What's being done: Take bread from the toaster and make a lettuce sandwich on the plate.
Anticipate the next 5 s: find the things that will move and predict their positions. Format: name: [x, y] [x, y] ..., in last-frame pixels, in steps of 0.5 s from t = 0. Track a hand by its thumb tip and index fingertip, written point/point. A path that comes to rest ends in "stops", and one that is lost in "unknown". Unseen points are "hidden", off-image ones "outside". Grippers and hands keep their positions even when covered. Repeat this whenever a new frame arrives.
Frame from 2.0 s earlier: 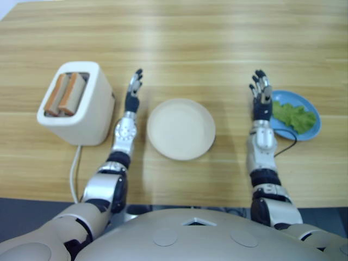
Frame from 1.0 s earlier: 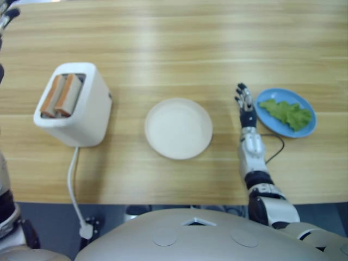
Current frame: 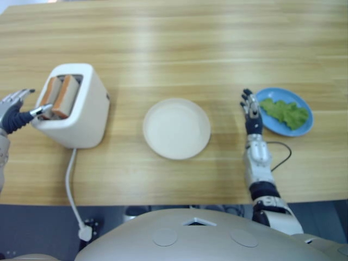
white bread slice: [53, 100] [52, 101] hidden hidden [182, 92] [185, 114] [187, 133] stops
left robot hand: [52, 106]/[34, 90] [49, 106]/[33, 95] outside outside [175, 72]/[172, 66] [180, 95]/[178, 89] [181, 114]/[176, 98] [172, 104]/[163, 75] [163, 94]/[158, 69] [156, 95]/[161, 77] [148, 97]/[163, 86]
right robot hand: [253, 103]/[247, 90] [254, 104]/[249, 90] [255, 104]/[249, 91] [255, 105]/[249, 92] [255, 105]/[249, 93] [257, 106]/[250, 95] [259, 108]/[251, 96] [272, 102]/[268, 77] [291, 96]/[293, 55] [290, 110]/[296, 77] [288, 125]/[300, 100]

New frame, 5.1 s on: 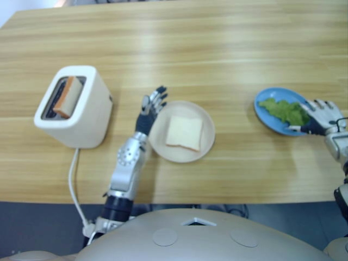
green lettuce leaf: [287, 114] [287, 106] [286, 97] [285, 89] [242, 89] [198, 90] [189, 110] [183, 126] [185, 130] stops
left robot hand: [146, 97]/[164, 88] [146, 97]/[163, 87] [145, 97]/[163, 87] [144, 97]/[162, 87] [134, 94]/[151, 85] [124, 91]/[140, 82] [125, 93]/[141, 83] [126, 94]/[141, 84] [127, 94]/[141, 84] [125, 94]/[136, 84] [107, 94]/[104, 83]
right robot hand: [288, 128]/[300, 104] [294, 116]/[303, 96] [300, 105]/[307, 88] [307, 93]/[310, 79] [263, 88]/[265, 76] [220, 83]/[220, 72] [211, 106]/[210, 95] [204, 126]/[203, 116] [208, 135]/[207, 120] [211, 141]/[212, 113] [219, 142]/[223, 116]

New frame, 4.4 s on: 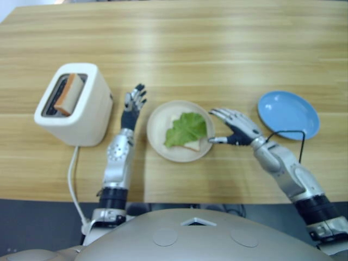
white bread slice: [69, 97] [69, 97] [69, 97] [68, 97] [62, 92] [82, 87] [147, 92] [185, 120] [189, 125] [187, 128] [191, 128]
green lettuce leaf: [186, 130] [186, 130] [186, 130] [186, 130] [186, 130] [186, 130] [186, 130] [186, 130] [187, 131] [189, 131] [194, 131]
left robot hand: [128, 94]/[142, 85] [110, 94]/[110, 83] [92, 95]/[78, 81] [79, 100]/[55, 85] [65, 100]/[44, 85] [75, 88]/[62, 74] [136, 88]/[131, 72] [176, 108]/[176, 95] [182, 113]/[182, 102] [179, 117]/[177, 106] [182, 118]/[180, 107]
right robot hand: [209, 140]/[210, 112] [217, 142]/[221, 116] [225, 143]/[231, 119] [230, 144]/[238, 121] [230, 145]/[238, 122] [232, 142]/[240, 120] [237, 136]/[246, 114] [241, 133]/[251, 113] [239, 134]/[248, 112] [231, 135]/[239, 109] [198, 159]/[192, 123]

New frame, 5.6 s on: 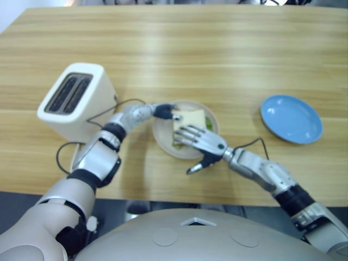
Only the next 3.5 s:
white bread slice: [192, 131] [192, 131] [192, 131] [192, 131] [192, 131] [192, 125] [191, 113] [191, 104]
white bread slice: [190, 127] [190, 127] [191, 126] [191, 126] [191, 126] [191, 121] [190, 109] [189, 100]
green lettuce leaf: [193, 129] [193, 129] [193, 129] [193, 129] [193, 129] [193, 124] [192, 113] [192, 103]
round beige plate: [186, 130] [186, 130] [186, 130] [186, 130] [186, 130] [186, 125] [186, 113] [186, 103]
left robot hand: [181, 117]/[178, 108] [166, 119]/[167, 103] [151, 120]/[156, 99] [136, 121]/[145, 95] [143, 161]/[148, 150] [156, 163]/[162, 154] [156, 131]/[161, 119] [136, 87]/[145, 67]
right robot hand: [188, 172]/[175, 139] [202, 162]/[190, 130] [217, 152]/[205, 121] [231, 142]/[220, 112] [227, 188]/[220, 173] [211, 179]/[203, 168] [214, 140]/[206, 129] [246, 104]/[235, 88]

